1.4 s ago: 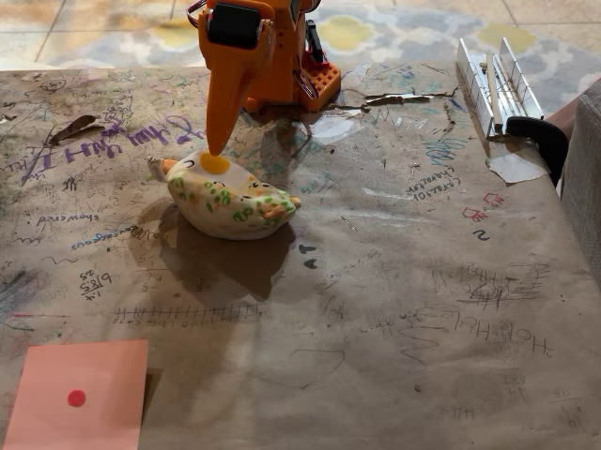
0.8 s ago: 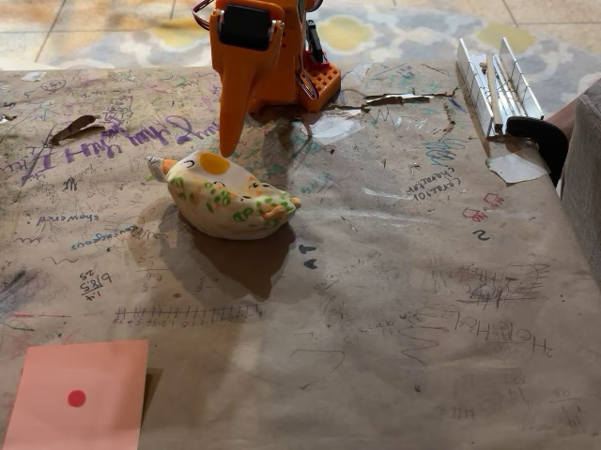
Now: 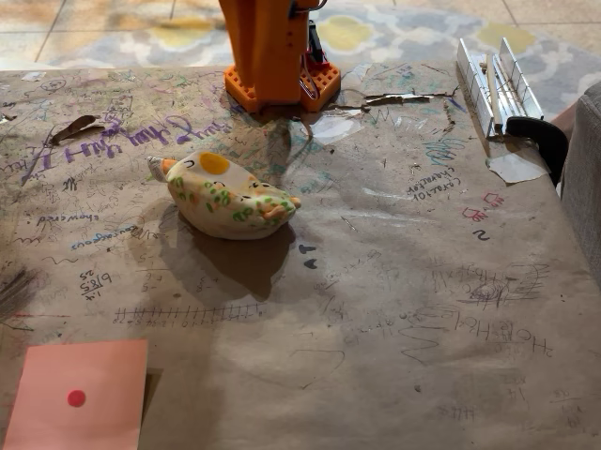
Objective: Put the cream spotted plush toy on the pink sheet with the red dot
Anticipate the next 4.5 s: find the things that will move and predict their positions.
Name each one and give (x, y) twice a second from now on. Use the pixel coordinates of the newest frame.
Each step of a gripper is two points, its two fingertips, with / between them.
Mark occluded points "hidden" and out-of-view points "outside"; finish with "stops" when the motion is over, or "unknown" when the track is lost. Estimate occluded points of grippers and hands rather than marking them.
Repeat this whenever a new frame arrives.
cream spotted plush toy: (228, 196) (228, 196) (207, 188) (186, 180) hidden hidden hidden hidden (125, 316) (125, 316)
gripper: (249, 114)/(251, 113) (217, 162)/(257, 178) (203, 217)/(219, 225) (186, 164)/(186, 164) outside outside outside outside outside (161, 153)/(161, 153)

